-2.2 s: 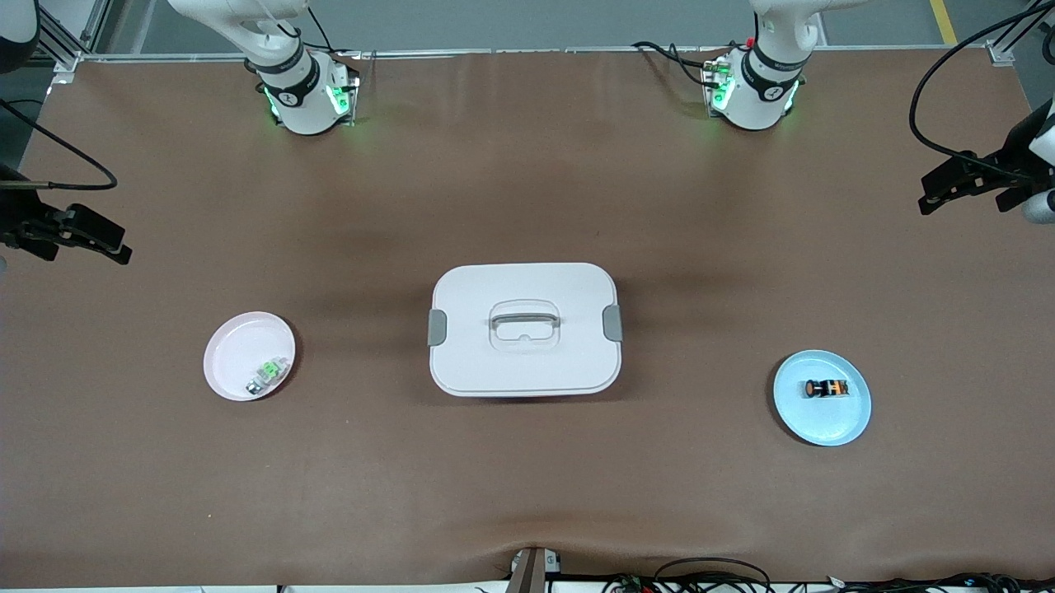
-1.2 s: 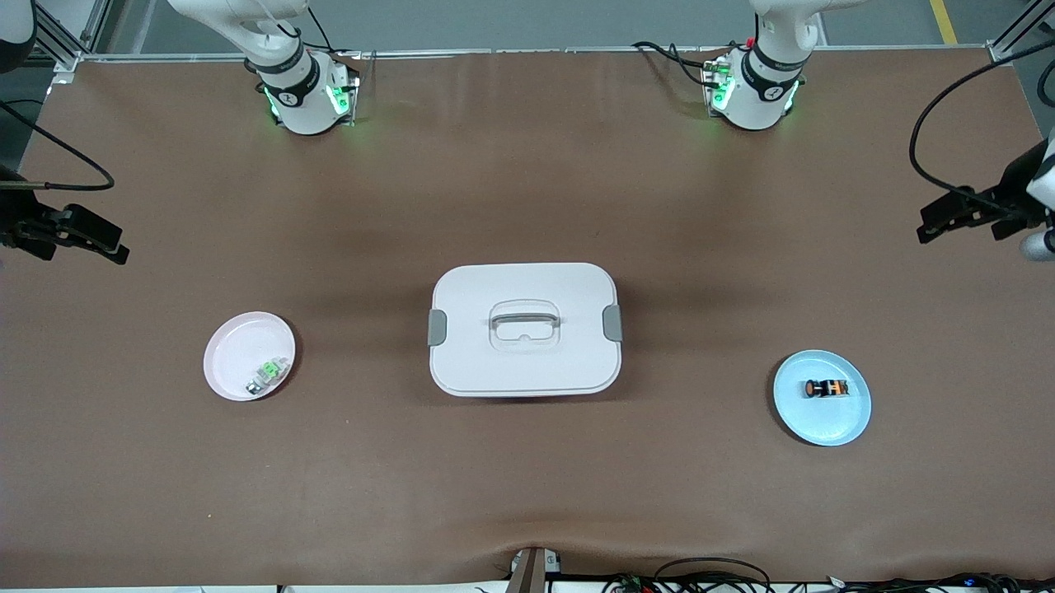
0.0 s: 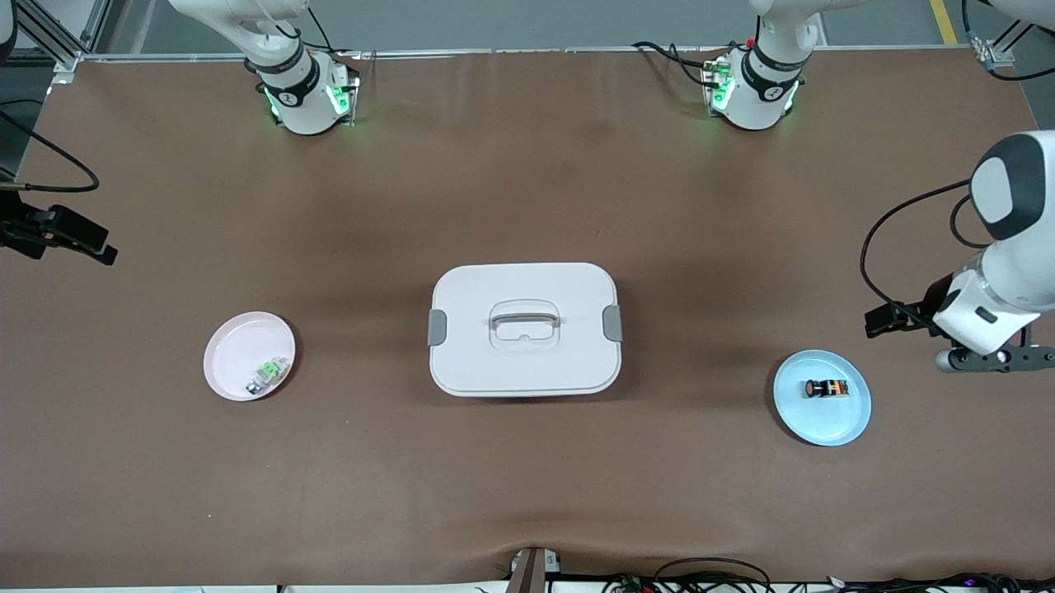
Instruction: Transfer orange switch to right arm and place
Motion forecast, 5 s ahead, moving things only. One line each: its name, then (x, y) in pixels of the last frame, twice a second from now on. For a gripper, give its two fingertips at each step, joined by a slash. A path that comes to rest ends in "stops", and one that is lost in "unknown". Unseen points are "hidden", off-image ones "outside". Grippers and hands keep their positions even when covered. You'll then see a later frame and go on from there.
robot's left gripper: (871, 333)/(928, 331) (855, 358)/(908, 356) (853, 370)/(902, 366) (836, 379)/(884, 375) (825, 387)/(871, 383) (819, 391)/(864, 387) (813, 389)/(857, 385) (810, 388)/(849, 385) (811, 388)/(843, 385) (810, 400)/(844, 399) (822, 391)/(862, 392)

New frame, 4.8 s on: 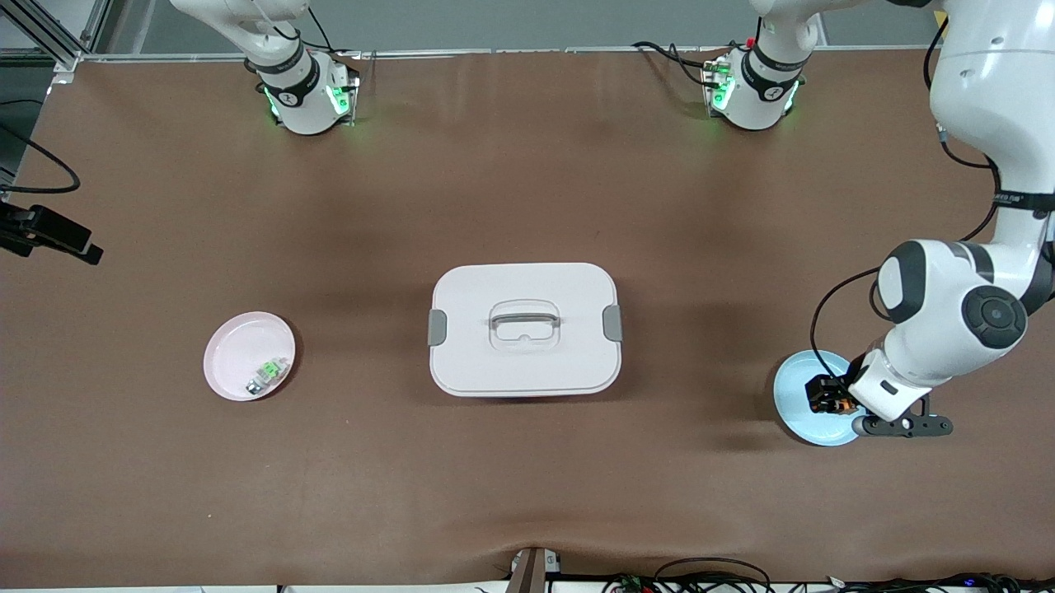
orange and black switch: (833, 397) (833, 356) (774, 312) (715, 276) (671, 249) (645, 229) (622, 211) (599, 195) (581, 179) (561, 179) (550, 193)
robot's left gripper: (814, 401)/(852, 401) (812, 355)/(855, 365) (753, 286)/(796, 310) (693, 250)/(726, 287) (667, 219)/(689, 263) (644, 198)/(657, 244) (615, 174)/(621, 219) (600, 165)/(603, 210) (584, 152)/(585, 196) (562, 151)/(564, 196) (551, 168)/(554, 213)
robot's right gripper: (33, 250)/(97, 257) (32, 250)/(94, 258) (28, 250)/(90, 258) (18, 254)/(79, 263) (18, 253)/(80, 262) (21, 252)/(83, 261) (24, 250)/(85, 258) (60, 244)/(114, 248) (126, 245)/(163, 243) (192, 258)/(221, 250) (291, 248)/(320, 239)

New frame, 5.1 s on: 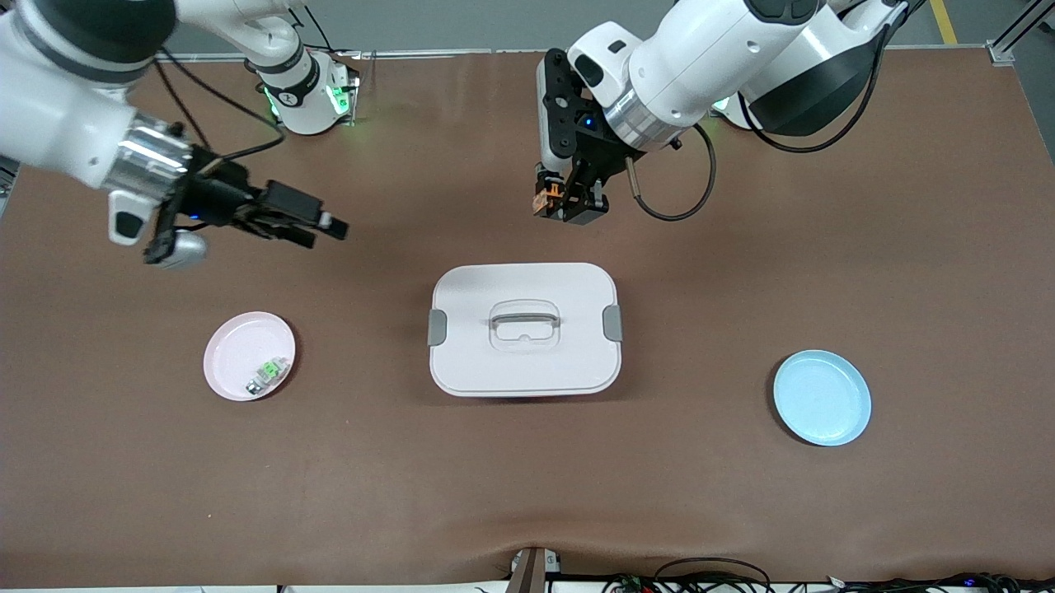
orange and black switch: (547, 196) (542, 199) (536, 193) (531, 199) (531, 201) (526, 203) (522, 204) (518, 203) (517, 203) (516, 205) (506, 218)
robot's left gripper: (549, 169)/(552, 214) (544, 170)/(546, 215) (536, 165)/(537, 210) (531, 170)/(533, 215) (532, 172)/(534, 217) (531, 171)/(532, 216) (528, 169)/(530, 214) (525, 169)/(527, 213) (524, 166)/(529, 215) (528, 162)/(536, 222) (562, 173)/(575, 234)
robot's right gripper: (313, 243)/(344, 234) (415, 223)/(447, 214) (480, 214)/(515, 205) (508, 193)/(546, 178) (511, 202)/(551, 182) (514, 219)/(555, 202) (521, 219)/(555, 204) (534, 215)/(552, 207) (534, 215)/(552, 207) (535, 214)/(553, 206) (530, 233)/(548, 220)

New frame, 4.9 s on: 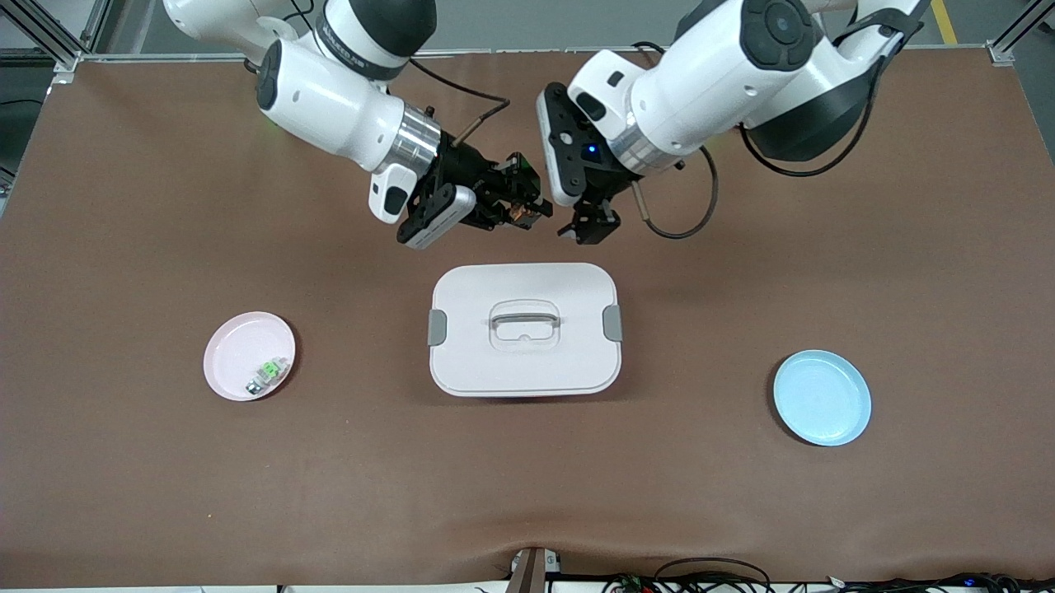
orange and black switch: (516, 211) (475, 240) (373, 275) (278, 312) (245, 342) (244, 357) (212, 359) (233, 348) (244, 351) (252, 357) (251, 356)
robot's left gripper: (551, 170)/(562, 231) (586, 179)/(602, 240) (627, 205)/(653, 265) (681, 247)/(717, 301) (699, 259)/(749, 300) (729, 281)/(786, 308) (775, 296)/(833, 307) (806, 301)/(866, 299) (837, 292)/(896, 285) (905, 285)/(967, 282) (914, 275)/(982, 272)
robot's right gripper: (533, 225)/(551, 213) (480, 257)/(498, 243) (373, 291)/(387, 272) (280, 327)/(292, 307) (246, 360)/(255, 339) (247, 374)/(256, 354) (219, 374)/(227, 355) (243, 361)/(251, 344) (252, 363)/(260, 345) (253, 371)/(267, 338) (249, 374)/(266, 333)

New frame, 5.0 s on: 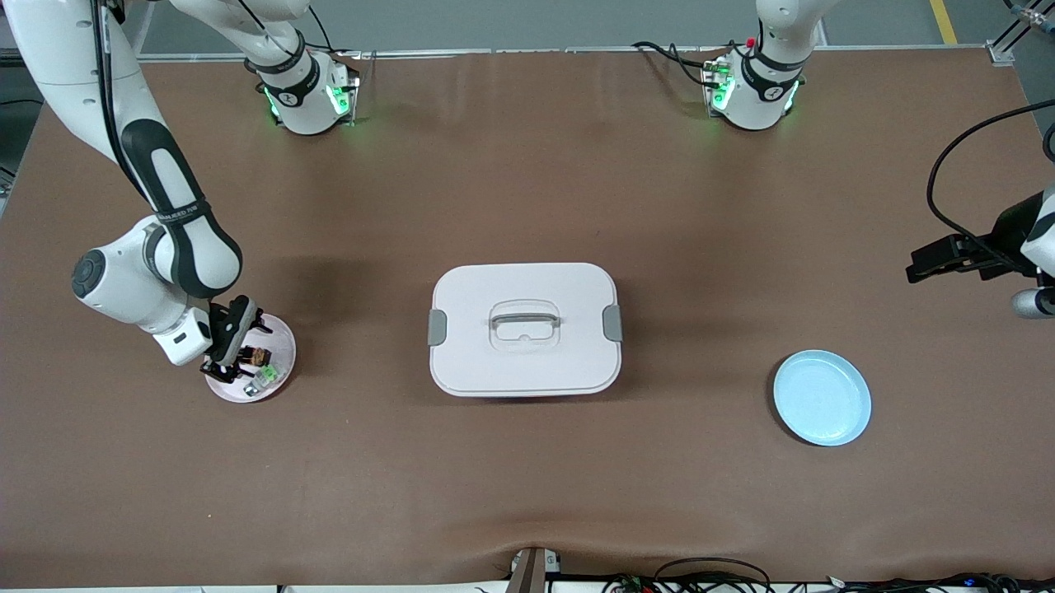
robot's left gripper: (912, 277)/(979, 274) (920, 262)/(993, 258) (895, 237)/(974, 234) (889, 209)/(966, 204) (884, 184)/(957, 180) (889, 161)/(962, 156) (906, 154)/(981, 151) stops
robot's right gripper: (249, 374)/(266, 333) (243, 374)/(263, 334) (218, 375)/(251, 339) (169, 358)/(212, 329) (122, 347)/(173, 332) (51, 325)/(109, 320) (27, 307)/(89, 301) outside/(61, 270) (7, 251)/(73, 260) outside/(70, 242) (16, 232)/(85, 232)

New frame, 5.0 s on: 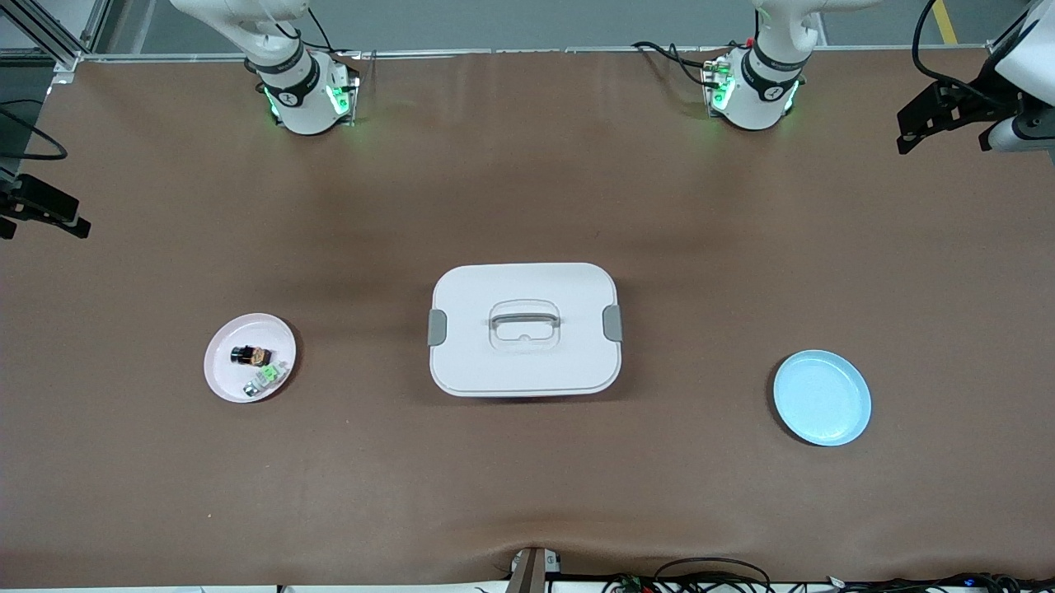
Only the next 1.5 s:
robot's right gripper: (16, 232)/(86, 231) (19, 231)/(88, 230) (27, 226)/(94, 226) (32, 216)/(97, 219)

